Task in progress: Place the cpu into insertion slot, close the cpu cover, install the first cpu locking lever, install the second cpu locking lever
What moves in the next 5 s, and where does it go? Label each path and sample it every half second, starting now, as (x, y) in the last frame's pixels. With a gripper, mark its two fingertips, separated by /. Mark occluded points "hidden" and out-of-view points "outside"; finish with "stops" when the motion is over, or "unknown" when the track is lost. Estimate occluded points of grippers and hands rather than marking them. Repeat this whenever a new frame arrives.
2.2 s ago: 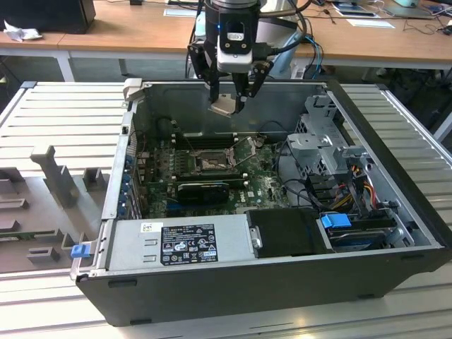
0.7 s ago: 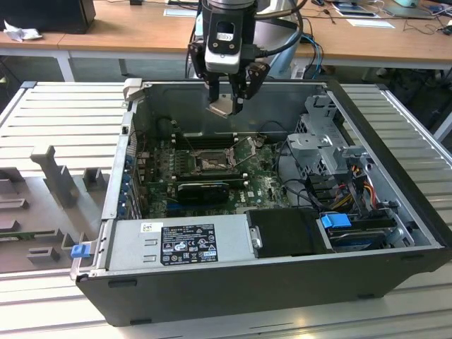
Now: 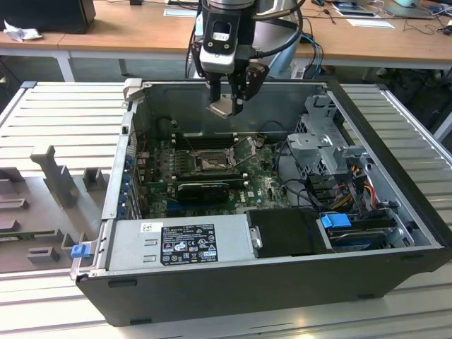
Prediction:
square silver CPU: (222, 107) (222, 107) (223, 108) (223, 109) (223, 111) (224, 112) (224, 113) (224, 114) stops
gripper: (235, 113)/(217, 103) (235, 114)/(217, 103) (235, 114)/(218, 103) (235, 115)/(219, 103) (235, 118)/(221, 105) (234, 120)/(222, 107) (233, 121)/(223, 108) (233, 123)/(223, 109) stops

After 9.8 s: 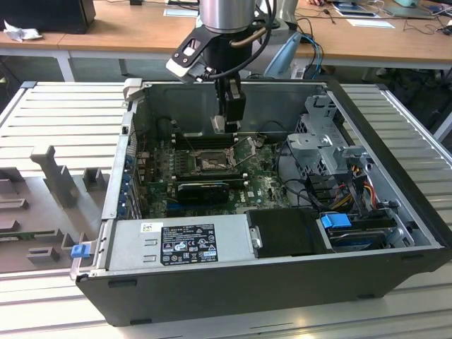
square silver CPU: (224, 124) (224, 125) (224, 127) (224, 129) (223, 131) (223, 133) (222, 136) (221, 139) (221, 142) (220, 144) (220, 146)
gripper: (230, 132)/(225, 118) (230, 133)/(225, 119) (229, 135)/(225, 121) (229, 138)/(225, 123) (229, 138)/(225, 124) (228, 142)/(224, 128) (227, 147)/(224, 132) (226, 150)/(223, 135) (226, 151)/(223, 137) stops

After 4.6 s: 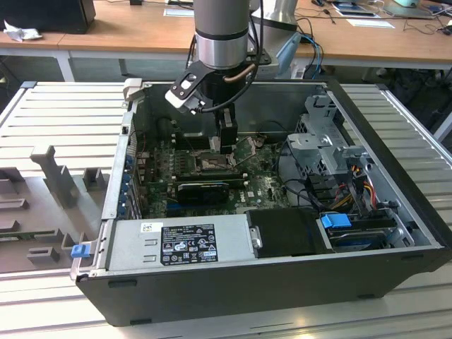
square silver CPU: (220, 144) (220, 146) (220, 148) (219, 150) (218, 152) (216, 154) (215, 155) (214, 156) stops
gripper: (225, 153)/(222, 139) (225, 155)/(222, 140) (225, 157)/(222, 142) (224, 158)/(222, 144) (223, 159)/(220, 145) (220, 162)/(217, 148) (217, 164)/(215, 150) (216, 166)/(214, 152) stops

